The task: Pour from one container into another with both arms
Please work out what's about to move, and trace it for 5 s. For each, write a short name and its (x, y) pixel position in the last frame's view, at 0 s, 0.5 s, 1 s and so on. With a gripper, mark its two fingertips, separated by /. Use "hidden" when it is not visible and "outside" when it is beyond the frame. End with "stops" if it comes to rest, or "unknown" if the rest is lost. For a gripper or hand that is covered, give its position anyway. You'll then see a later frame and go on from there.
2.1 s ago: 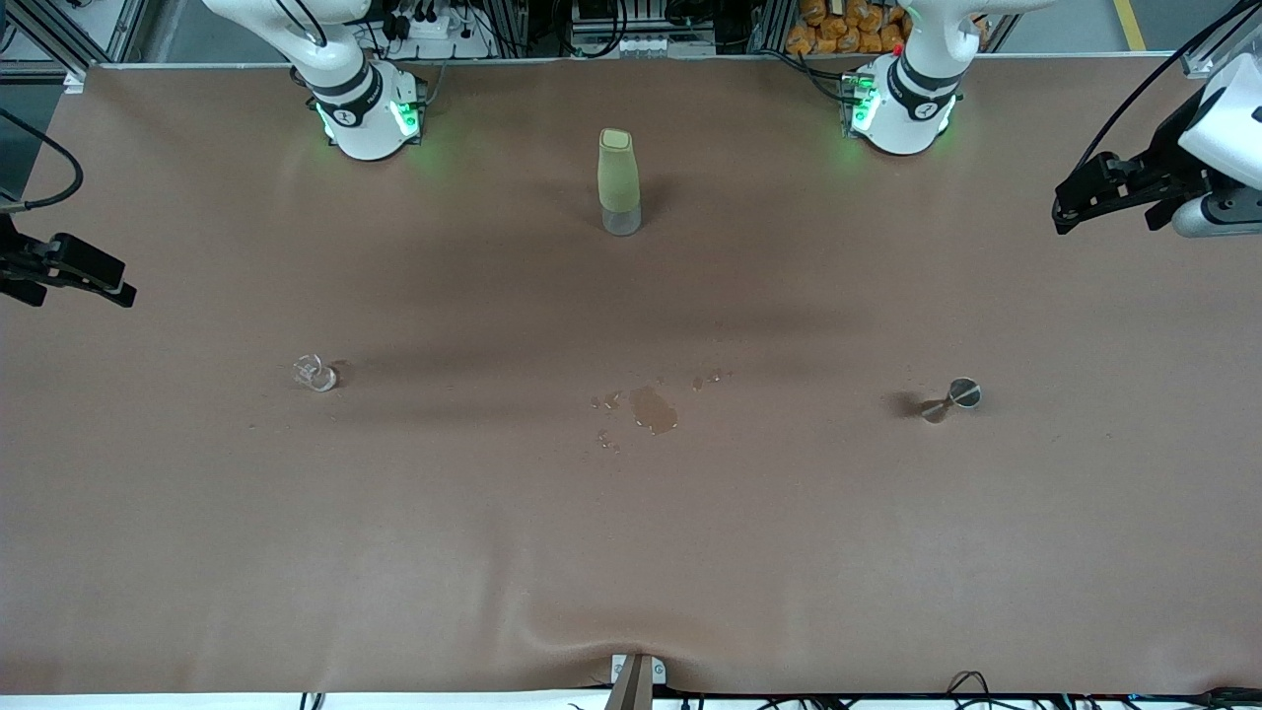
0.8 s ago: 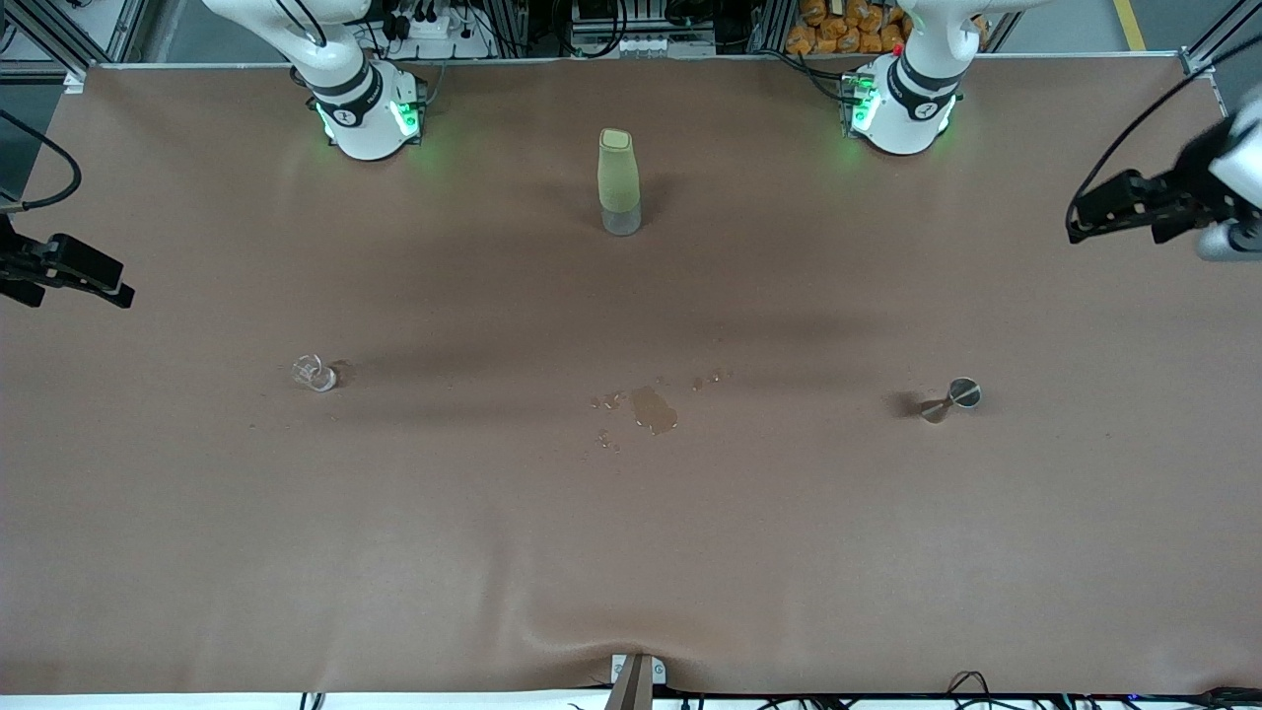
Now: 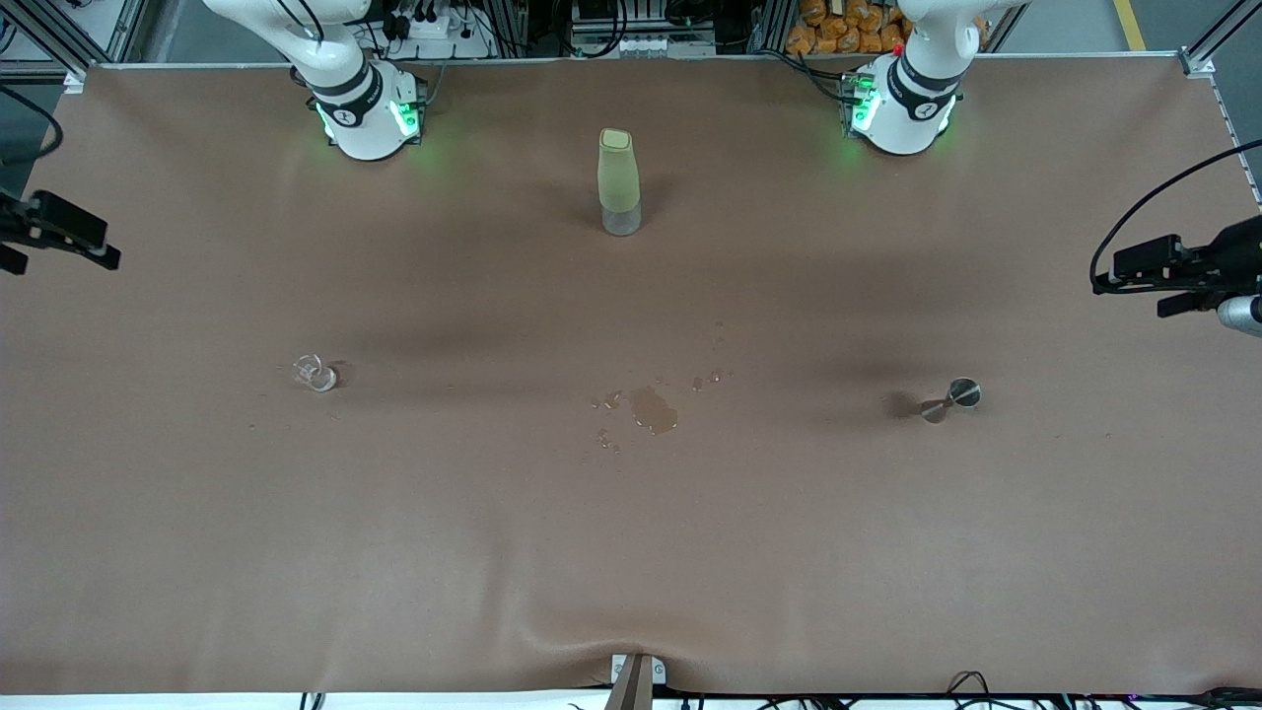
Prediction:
robot's left gripper: (1096, 290)/(1154, 311) (1088, 306)/(1119, 350) (1041, 329)/(1058, 381) (1007, 347)/(1015, 400) (994, 361)/(1001, 404) (977, 370)/(986, 411) (966, 377)/(973, 414) (956, 380)/(964, 415) (950, 386)/(957, 416) stops
robot's right gripper: (31, 265)/(117, 261) (5, 240)/(91, 235) (12, 270)/(94, 266) (91, 332)/(163, 328) (145, 364)/(210, 360) (147, 362)/(212, 357) (147, 376)/(208, 342) (157, 384)/(191, 327) (174, 388)/(187, 329) (209, 398)/(216, 346) (240, 404)/(250, 356)

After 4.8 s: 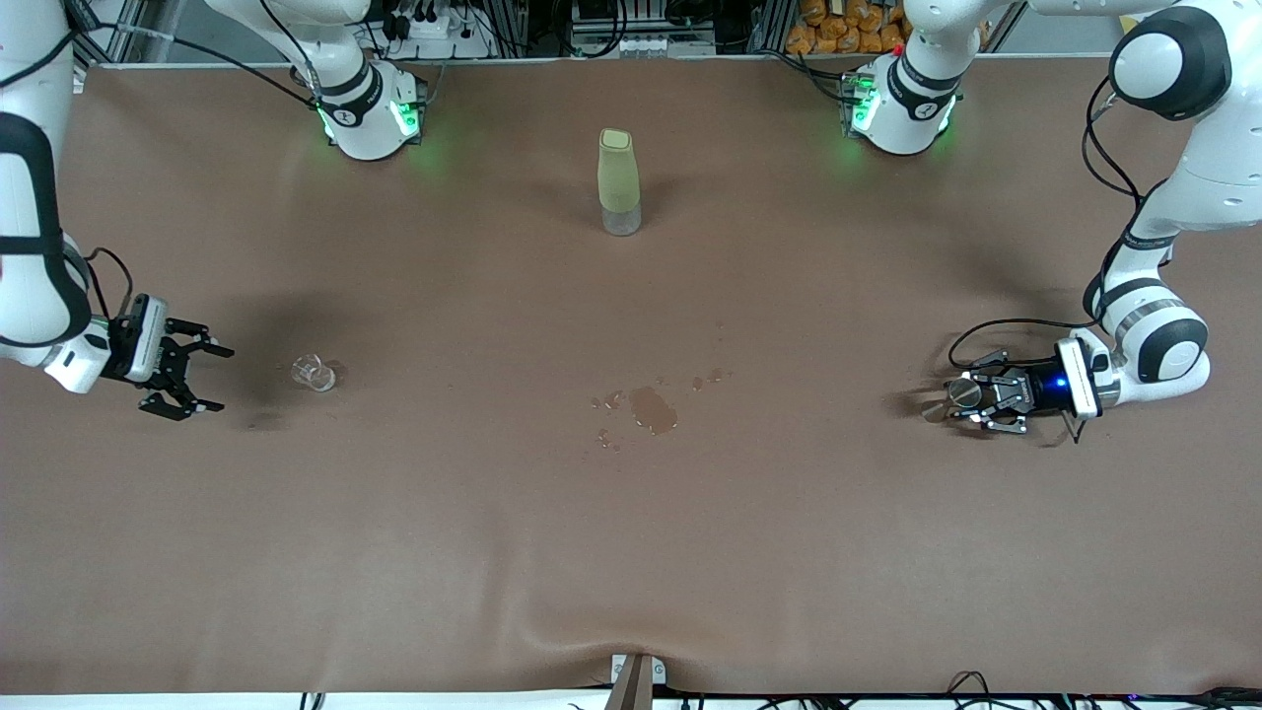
small clear glass: (315, 373) (315, 373) (315, 373) (315, 373) (315, 373) (315, 373) (315, 373) (318, 377) (330, 375) (343, 373) (327, 343)
steel jigger: (950, 400) (950, 400) (950, 400) (950, 400) (949, 400) (946, 400) (917, 399) (868, 395) (809, 388) (749, 381) (700, 374)
robot's left gripper: (947, 387)/(953, 416) (942, 387)/(948, 414) (941, 389)/(946, 414) (942, 394)/(947, 416) (942, 395)/(947, 415) (939, 398)/(942, 410) (911, 396)/(913, 408) (859, 389)/(859, 401) (807, 378)/(805, 389) (745, 373)/(742, 385) (698, 371)/(696, 384)
robot's right gripper: (222, 405)/(232, 355) (254, 397)/(265, 350) (272, 392)/(285, 345) (268, 392)/(288, 346) (281, 396)/(302, 351) (299, 401)/(319, 355) (318, 404)/(337, 358) (333, 401)/(346, 369) (351, 388)/(353, 380) (374, 381)/(376, 373) (364, 358)/(365, 348)

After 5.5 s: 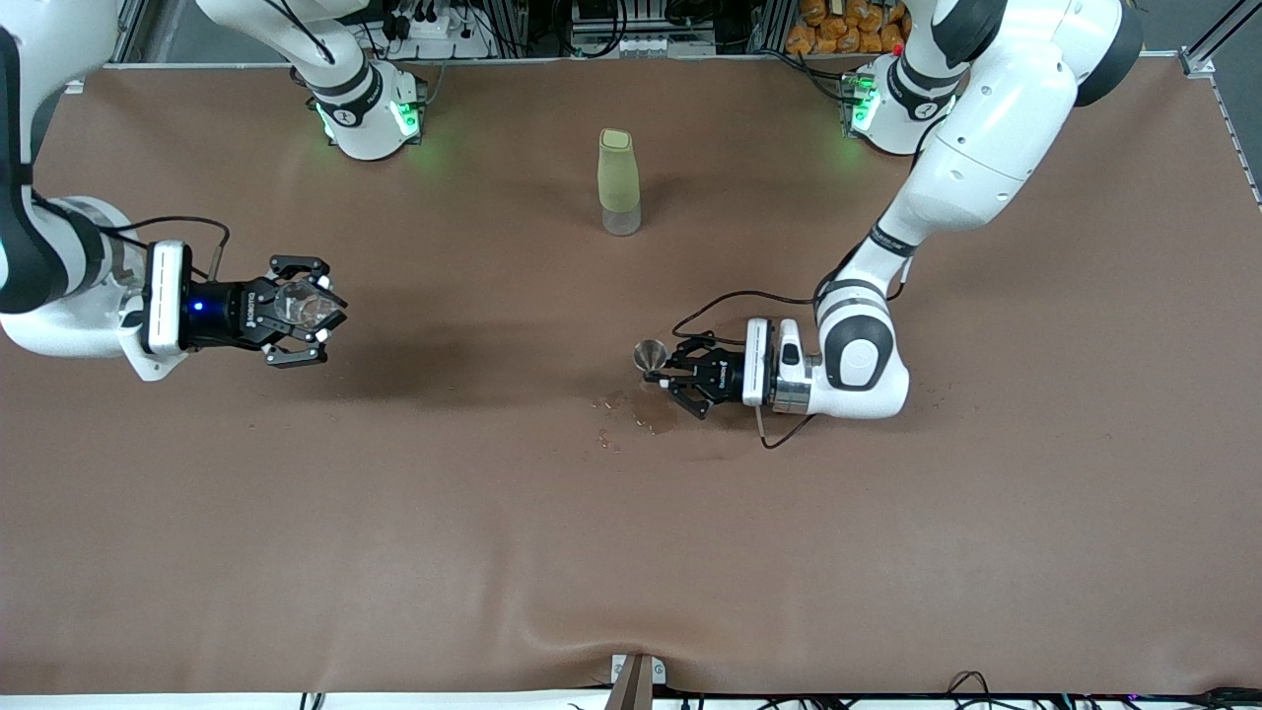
small clear glass: (310, 310) (394, 316) (478, 322) (558, 328) (567, 342) stops
steel jigger: (649, 367) (628, 371) (607, 375) (588, 379) (589, 388) stops
robot's left gripper: (644, 364)/(643, 376) (605, 365)/(604, 377) (586, 368)/(586, 380) (583, 378)/(584, 390) (589, 390)/(591, 402) stops
robot's right gripper: (363, 312)/(363, 301) (449, 315)/(449, 304) (561, 312)/(562, 301) (610, 332)/(611, 321) (613, 352)/(614, 342) (622, 347)/(622, 337) (628, 338)/(628, 328) stops

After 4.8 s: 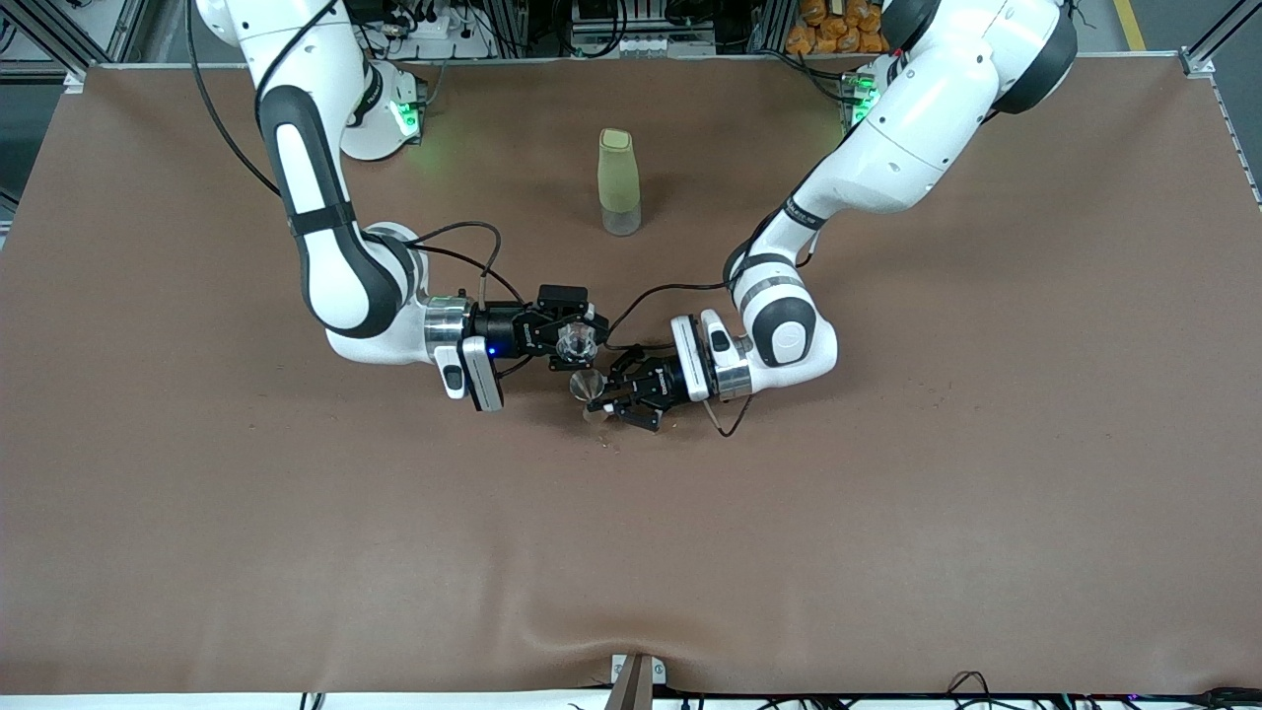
small clear glass: (578, 341) (576, 343) (576, 345) (576, 346) (576, 347) (573, 349) (570, 349) (558, 351) (542, 353) (482, 358) (406, 364)
steel jigger: (590, 394) (589, 394) (587, 393) (585, 391) (584, 391) (584, 391) (584, 391) (613, 406) (651, 425) (728, 418) (817, 402)
robot's left gripper: (584, 395)/(586, 407) (584, 394)/(586, 407) (579, 390)/(581, 402) (579, 390)/(581, 402) (579, 390)/(581, 402) (580, 391)/(582, 403) (580, 391)/(582, 403) (592, 403)/(595, 415) (636, 429)/(639, 441) (720, 424)/(723, 436) (814, 401)/(815, 413)
robot's right gripper: (627, 330)/(626, 323) (626, 330)/(625, 324) (625, 332)/(624, 326) (624, 332)/(624, 327) (625, 329)/(624, 326) (624, 331)/(623, 328) (624, 333)/(623, 331) (623, 333)/(622, 331) (609, 335)/(608, 327) (530, 367)/(530, 357) (449, 371)/(449, 361)

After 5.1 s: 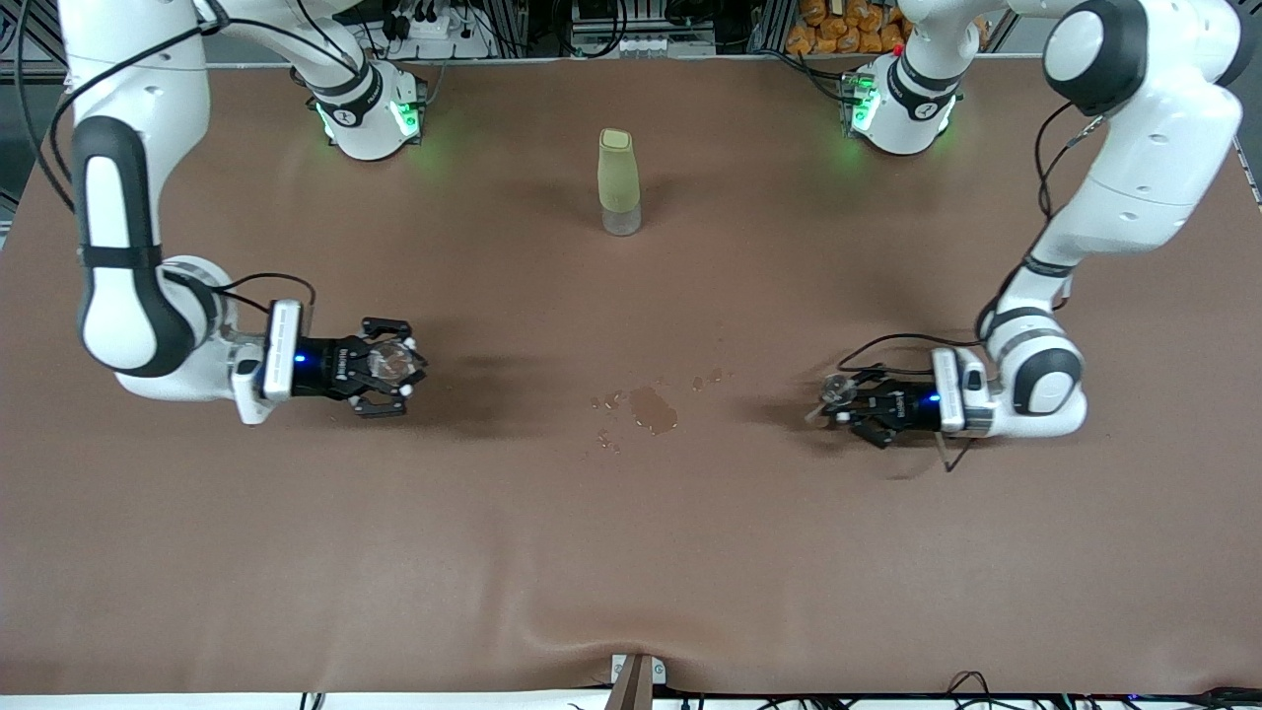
small clear glass: (396, 365) (364, 365) (332, 365) (320, 369) (324, 377) stops
steel jigger: (828, 400) (872, 391) (916, 382) (930, 379) stops
robot's left gripper: (824, 397)/(825, 409) (898, 382)/(899, 394) (913, 375)/(913, 387) (920, 372)/(920, 383) (924, 377)/(925, 389) (924, 378)/(925, 390) (924, 375)/(925, 394) (933, 360)/(935, 412) (1009, 347)/(1001, 403) (1089, 313)/(1085, 373) (1077, 273)/(1097, 331)
robot's right gripper: (439, 371)/(440, 361) (375, 374)/(377, 365) (358, 376)/(360, 368) (351, 379)/(353, 372) (356, 388)/(358, 381) (360, 390)/(362, 382) (353, 406)/(361, 368) (314, 410)/(321, 361) (236, 407)/(240, 353) (149, 367)/(163, 315) (84, 300)/(120, 257)

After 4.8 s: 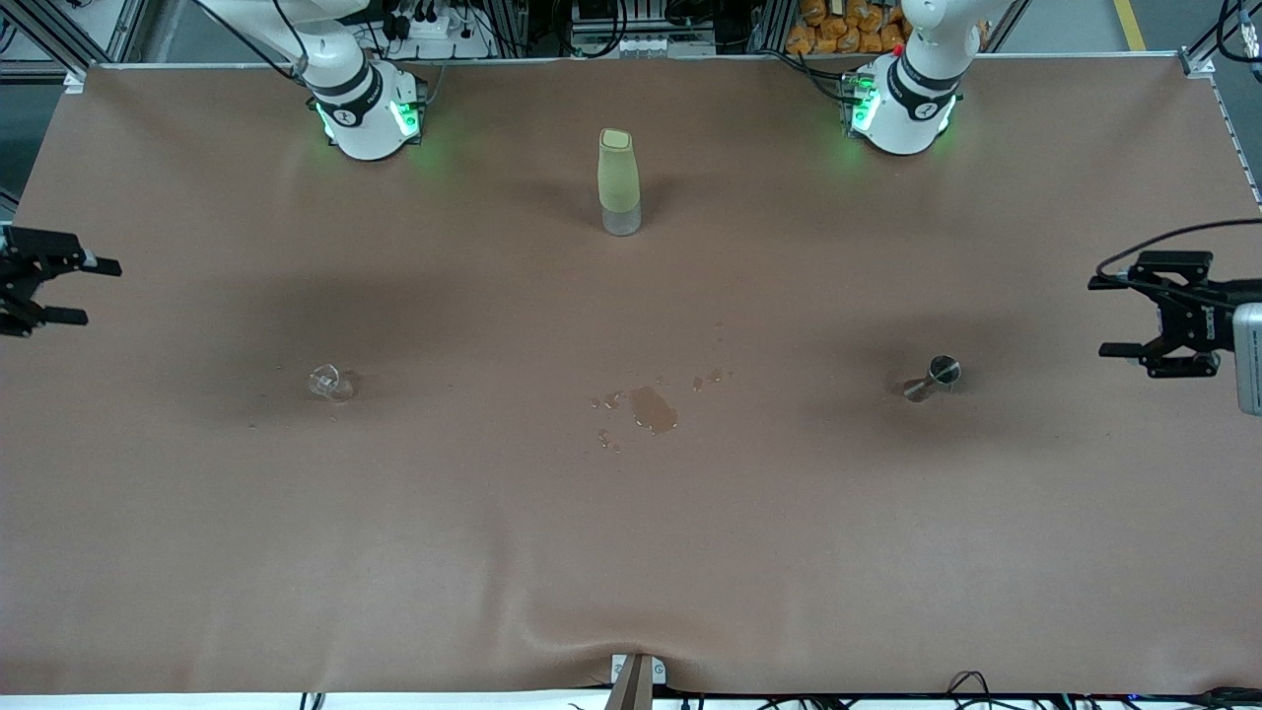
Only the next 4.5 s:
robot's left gripper: (1089, 287)/(1100, 348) (1052, 249)/(1089, 300) (1015, 238)/(1062, 283) (1010, 236)/(1070, 273) (986, 239)/(1055, 265) (1004, 246)/(1076, 266) (1040, 285)/(1119, 301) (1050, 270)/(1132, 277) (1044, 254)/(1127, 252) (1056, 251)/(1138, 242)
robot's right gripper: (93, 317)/(124, 271) (65, 272)/(114, 238) (58, 226)/(128, 204) (61, 225)/(140, 210) (49, 248)/(134, 237) (35, 259)/(123, 253) (25, 264)/(114, 259) (30, 264)/(119, 259) (33, 265)/(122, 259) (50, 266)/(134, 258)

